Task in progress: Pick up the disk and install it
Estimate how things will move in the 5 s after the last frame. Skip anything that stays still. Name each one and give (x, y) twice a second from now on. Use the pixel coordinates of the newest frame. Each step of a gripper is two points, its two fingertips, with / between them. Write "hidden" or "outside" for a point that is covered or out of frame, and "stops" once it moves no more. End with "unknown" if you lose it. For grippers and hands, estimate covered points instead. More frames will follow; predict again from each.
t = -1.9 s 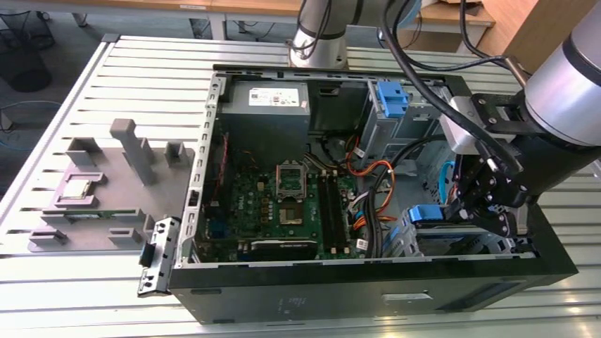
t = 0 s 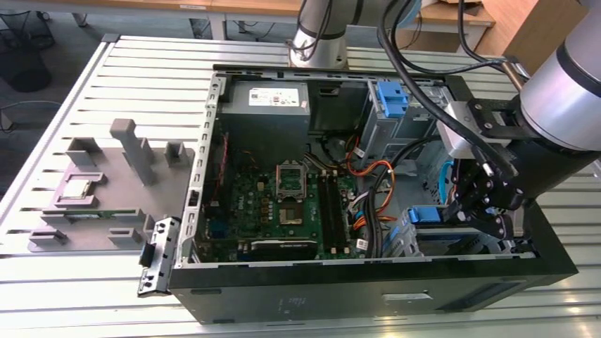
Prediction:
gripper: (455, 218)/(455, 218) (455, 218)/(455, 218) (456, 216)/(456, 217) (459, 213)/(459, 214) (462, 209)/(462, 210) (466, 204)/(466, 205) stops

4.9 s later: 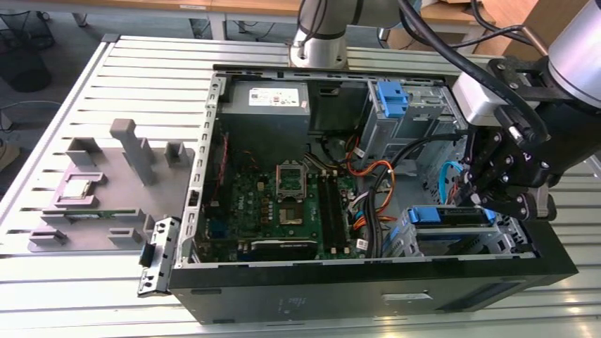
gripper: (466, 201)/(467, 201) (465, 198)/(465, 198) (463, 195)/(464, 195) (462, 193)/(462, 193) (462, 192)/(462, 192) (462, 190)/(462, 191) (463, 188)/(463, 189) (463, 187)/(463, 188) (461, 184)/(462, 185) (459, 180)/(460, 181) (458, 177)/(458, 178)

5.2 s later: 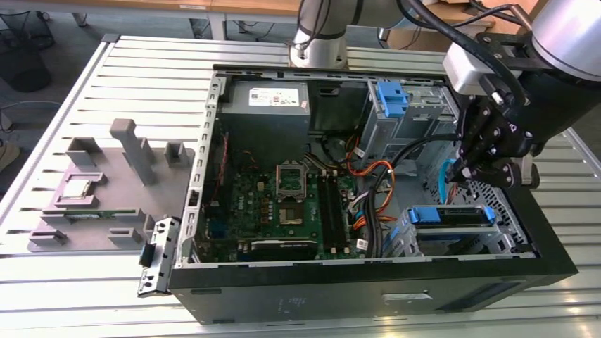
gripper: (458, 177)/(458, 177) (459, 175)/(459, 175) (459, 173)/(459, 173) (457, 170)/(457, 170) (458, 169)/(458, 169) (459, 167)/(460, 167) (462, 166)/(462, 167) (464, 166)/(464, 166) (465, 165)/(465, 165) (467, 164)/(467, 164) (472, 164)/(472, 164)

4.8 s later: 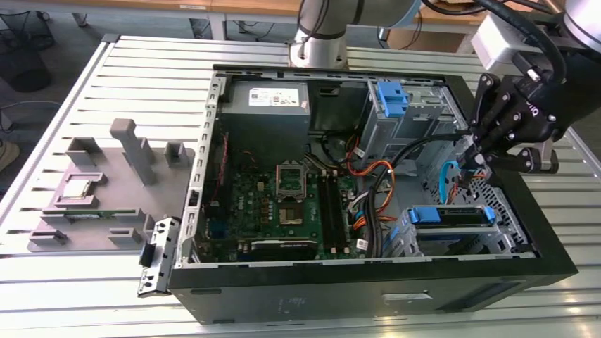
gripper: (470, 164)/(470, 164) (474, 164)/(474, 164) (474, 164)/(474, 164) (474, 164)/(474, 164) (474, 163)/(475, 164) (472, 157)/(477, 171) (470, 153)/(479, 175) (472, 157)/(481, 179) (471, 159)/(481, 181) (471, 161)/(480, 183) (470, 164)/(480, 186)

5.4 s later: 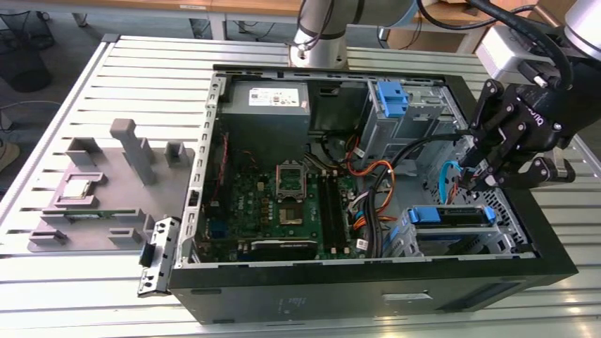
gripper: (470, 166)/(480, 187) (470, 166)/(479, 187) (470, 167)/(479, 188) (470, 168)/(480, 190) (470, 169)/(480, 190) (470, 169)/(480, 190) (470, 169)/(480, 190) (472, 176)/(476, 184) stops

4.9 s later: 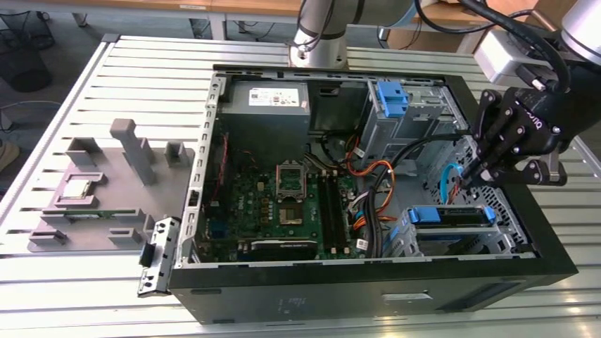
gripper: (473, 178)/(475, 182) (474, 181)/(476, 185) (475, 185)/(477, 189) (474, 188)/(476, 192) (473, 191)/(475, 195) (473, 193)/(475, 197) (471, 195)/(473, 200) stops

